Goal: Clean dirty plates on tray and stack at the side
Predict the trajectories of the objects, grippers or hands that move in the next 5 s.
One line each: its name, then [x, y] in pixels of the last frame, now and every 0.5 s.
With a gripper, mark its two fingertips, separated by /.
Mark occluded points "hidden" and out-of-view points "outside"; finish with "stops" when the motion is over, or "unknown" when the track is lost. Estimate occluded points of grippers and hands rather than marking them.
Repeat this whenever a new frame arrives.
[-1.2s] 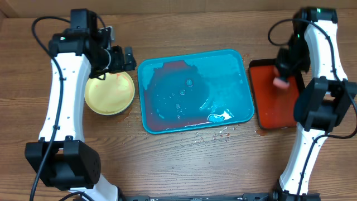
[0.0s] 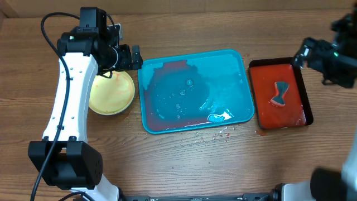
robot's left gripper: [114, 67]/[141, 62] [114, 67]/[141, 62] [114, 67]/[141, 62] [114, 67]/[141, 62] [114, 67]/[141, 62] [114, 67]/[141, 62] [114, 67]/[141, 62] [114, 67]/[141, 62] [112, 48]/[141, 48] [110, 81]/[141, 92] [106, 112]/[137, 119]
robot's right gripper: [292, 61]/[326, 74] [295, 94]/[333, 99] [304, 97]/[345, 101] [284, 64]/[323, 57] [253, 109]/[283, 98] [248, 118]/[276, 109] [246, 120]/[274, 110] stops

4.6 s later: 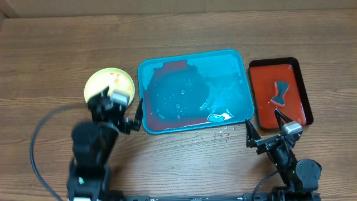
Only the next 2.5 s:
robot's left gripper: [109, 90]/[140, 100] [106, 114]/[136, 121] stops

